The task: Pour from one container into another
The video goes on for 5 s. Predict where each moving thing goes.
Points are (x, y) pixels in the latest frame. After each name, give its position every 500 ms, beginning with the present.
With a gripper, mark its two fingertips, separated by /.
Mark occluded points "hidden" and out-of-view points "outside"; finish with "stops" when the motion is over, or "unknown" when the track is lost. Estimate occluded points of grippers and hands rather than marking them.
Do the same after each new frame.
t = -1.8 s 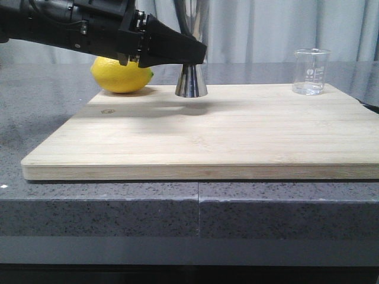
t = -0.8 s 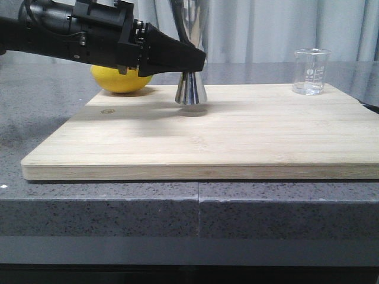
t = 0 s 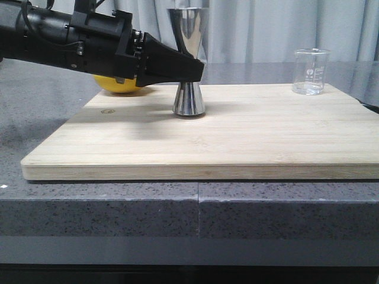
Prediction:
robot's left gripper: (198, 68)/(200, 70) (198, 73)/(199, 75) (200, 77)/(201, 79) (200, 77)/(201, 79) (198, 83)/(201, 87) (197, 82)/(202, 88) (167, 61)/(169, 67) (85, 5)/(87, 4) outside outside outside

